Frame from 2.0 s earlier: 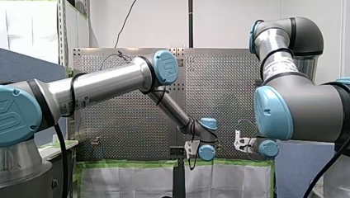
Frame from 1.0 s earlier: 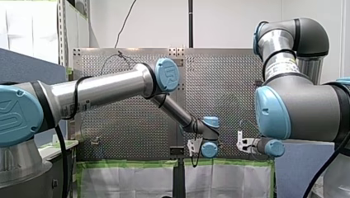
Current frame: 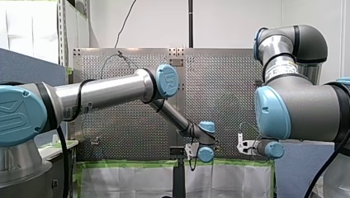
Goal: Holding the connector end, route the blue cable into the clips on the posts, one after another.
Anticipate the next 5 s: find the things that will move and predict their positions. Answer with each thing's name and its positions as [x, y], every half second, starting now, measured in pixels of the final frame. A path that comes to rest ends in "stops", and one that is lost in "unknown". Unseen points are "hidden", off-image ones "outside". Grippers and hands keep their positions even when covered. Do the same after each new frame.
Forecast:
robot's left gripper: [210, 143] [211, 142] [210, 143] [208, 140] [206, 137] [203, 135] [202, 134] [203, 137] [204, 140] [205, 139] [206, 145]
robot's right gripper: [246, 146] [246, 145] [244, 143] [243, 139] stops

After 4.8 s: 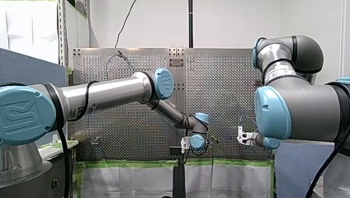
robot's left gripper: [206, 143] [210, 140] [216, 144] [217, 141] [215, 144] [212, 146] [212, 144] [215, 144] [217, 143] [218, 137] [214, 121]

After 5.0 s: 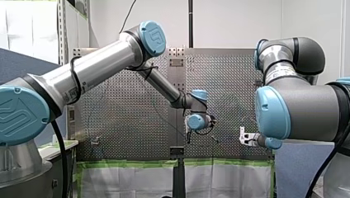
robot's left gripper: [214, 121] [210, 110] [205, 104] [200, 98] [193, 92] [185, 87] [174, 82] [170, 109] [159, 117] [157, 114] [157, 114]
robot's right gripper: [246, 138] [246, 138] [245, 138] [245, 138] [245, 138] [247, 139] [247, 130] [250, 121] [251, 116] stops

